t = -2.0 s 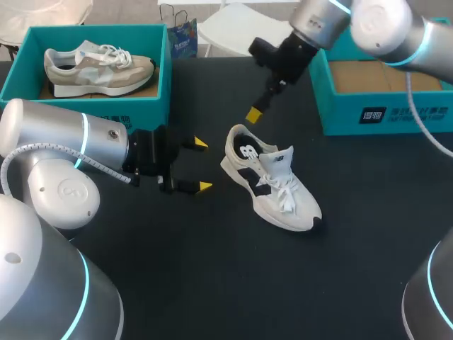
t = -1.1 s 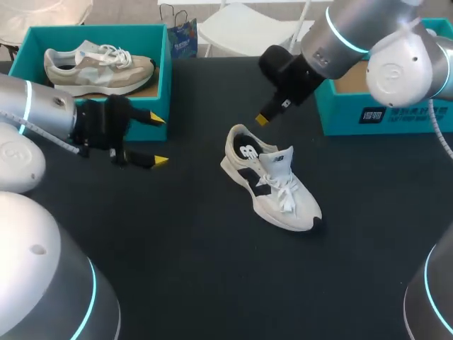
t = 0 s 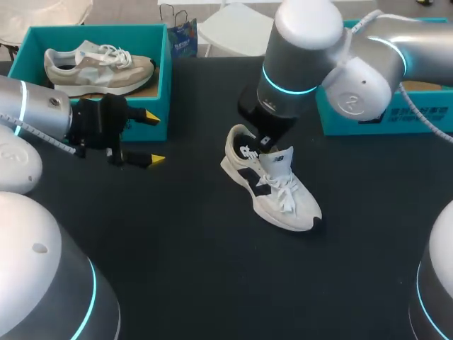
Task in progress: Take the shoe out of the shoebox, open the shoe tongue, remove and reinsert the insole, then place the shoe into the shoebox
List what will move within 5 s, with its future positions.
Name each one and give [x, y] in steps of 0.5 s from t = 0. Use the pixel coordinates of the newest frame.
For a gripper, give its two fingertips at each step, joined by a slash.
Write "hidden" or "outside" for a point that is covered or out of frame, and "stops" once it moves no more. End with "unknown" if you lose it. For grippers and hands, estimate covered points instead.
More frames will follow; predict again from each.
robot's right gripper: [264, 155]/[264, 155] [259, 162]/[259, 162] [252, 162]/[252, 162] [248, 161]/[248, 161] [254, 159]/[254, 159] [270, 158]/[270, 158] [264, 164]/[269, 161] [252, 173]/[274, 156] [253, 176]/[279, 159] [262, 180]/[291, 162] [269, 180]/[294, 167]

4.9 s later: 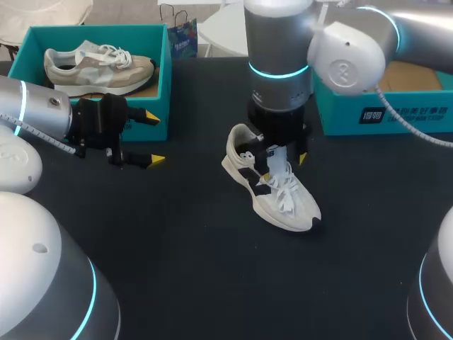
white and black sneaker: [271, 181] [271, 181] [271, 181] [271, 181] [271, 181] [271, 181] [271, 181] [271, 181] [268, 181] [261, 179] [275, 135]
robot's right gripper: [267, 182]/[297, 166] [273, 171]/[281, 166] [265, 164]/[271, 159] [256, 155]/[265, 147] [254, 147]/[262, 118] [258, 147]/[254, 115] [252, 141]/[233, 115] [245, 145]/[225, 122] [243, 143]/[237, 135] [242, 137]/[241, 133] [264, 90]/[264, 86]

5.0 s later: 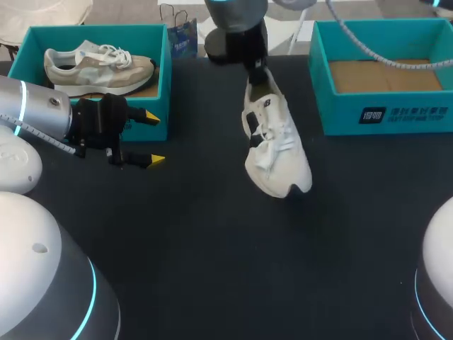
white and black sneaker: [275, 135] [278, 131] [330, 91] [378, 64] [401, 60] [447, 55] [452, 54] [449, 55] [429, 39] [414, 34] [405, 45]
robot's right gripper: [264, 90]/[264, 86] [267, 85]/[267, 81] [312, 43]/[311, 39] [358, 18]/[357, 15] [366, 18]/[366, 15] [435, 17]/[435, 14] outside outside outside outside outside

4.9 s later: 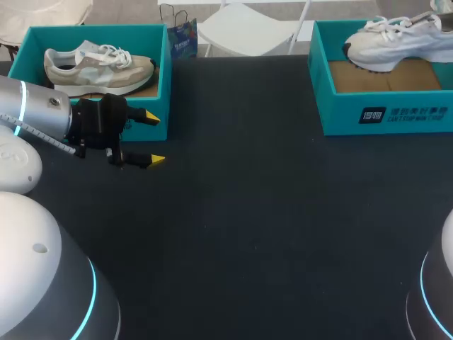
white and black sneaker: [406, 42] [402, 53] [400, 64] [401, 77] [399, 84] [397, 90] [396, 94] stops
robot's right gripper: outside outside outside outside outside outside [452, 100]/outside [448, 97]/outside [445, 81]/outside [435, 73]/outside [432, 71]/outside

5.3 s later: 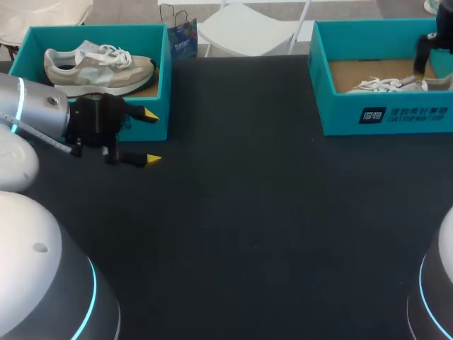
robot's left gripper: [156, 125]/[159, 159] [127, 87]/[118, 123] [126, 79]/[101, 109] [110, 77]/[76, 92] [85, 66]/[52, 64] [87, 62]/[54, 57] [73, 46]/[40, 45] [59, 45]/[40, 44] [47, 54]/[35, 54] [53, 58]/[38, 57] [56, 63]/[41, 63]
robot's right gripper: [421, 85]/outside [426, 96]/outside stops

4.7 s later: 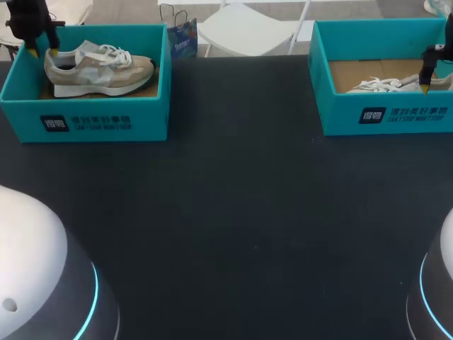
beige sneaker: [98, 71] [98, 71] [95, 67] [83, 45] [65, 17] [54, 6] [66, 7] [104, 25] [157, 50] [219, 84] [260, 128]
robot's left gripper: [54, 58]/[40, 58] [57, 66]/[43, 66] [50, 72]/[43, 72] [36, 57]/[31, 56] [6, 7]/[1, 6] outside [9, 0]/outside [35, 22]/[29, 21] [86, 50]/[80, 49] [146, 79]/[140, 78] [187, 117]/[182, 115]

